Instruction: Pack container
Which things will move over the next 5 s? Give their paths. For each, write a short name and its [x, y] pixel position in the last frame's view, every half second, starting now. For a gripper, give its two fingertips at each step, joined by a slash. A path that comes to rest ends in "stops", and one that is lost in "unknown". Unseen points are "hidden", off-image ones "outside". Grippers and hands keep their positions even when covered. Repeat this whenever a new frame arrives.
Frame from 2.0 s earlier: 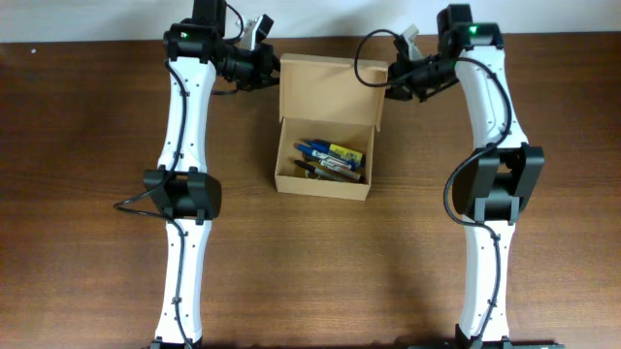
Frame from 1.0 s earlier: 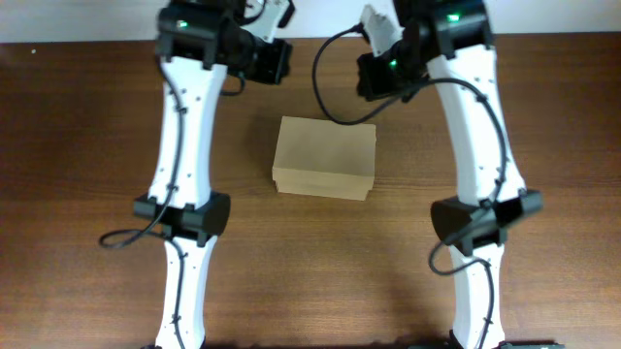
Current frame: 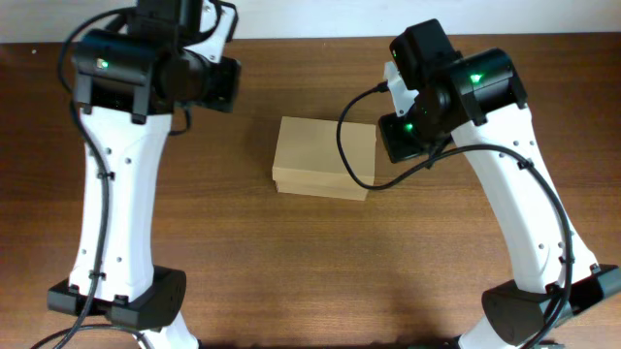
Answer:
robot's left gripper: [223, 83]/[223, 83] [285, 152]/[285, 152] [287, 167]/[287, 167] [279, 160]/[279, 160] [182, 24]/[195, 26] outside/[178, 12] [103, 33]/[188, 46] [109, 58]/[191, 71] [115, 89]/[193, 101] stops
robot's right gripper: [398, 145]/[398, 145] [376, 156]/[376, 156] [368, 176]/[368, 176] [384, 165]/[384, 165] [487, 47]/[487, 47] [583, 32]/outside [545, 31]/outside [546, 31]/outside [532, 74]/[617, 71] [540, 112]/outside [485, 170]/[550, 173]

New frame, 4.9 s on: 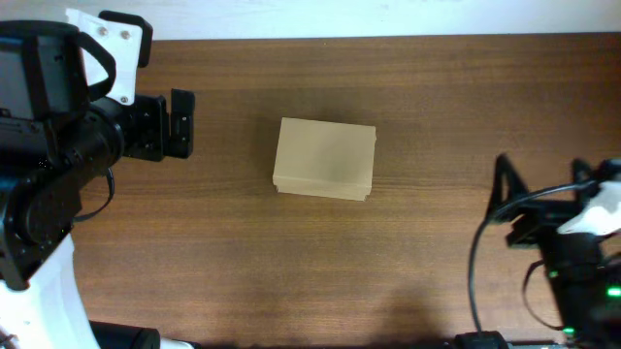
robot's left gripper: [115, 89]/[193, 102] [115, 89]/[193, 102] [115, 89]/[193, 102] [115, 89]/[193, 102] [115, 89]/[193, 102] [115, 89]/[193, 102] [115, 89]/[193, 102] [78, 90]/[167, 101] [74, 157]/[155, 155] [110, 202]/[176, 197] [129, 221]/[189, 215]
robot's right gripper: [498, 159]/[567, 163] [457, 195]/[513, 198] [468, 210]/[522, 218] [462, 214]/[514, 222] [452, 220]/[501, 229] stops

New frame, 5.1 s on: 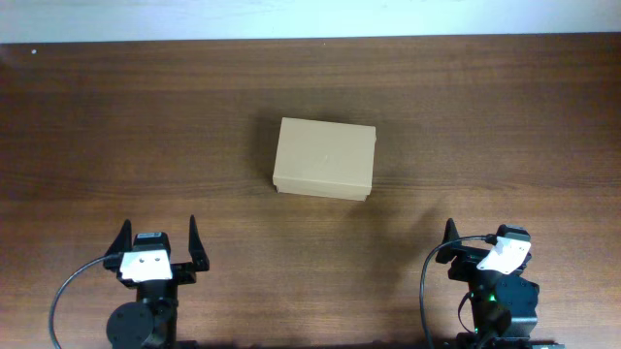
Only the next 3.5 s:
robot's left gripper: [131, 222]/[190, 216] [143, 226]/[198, 221] [147, 228]/[201, 224] stops

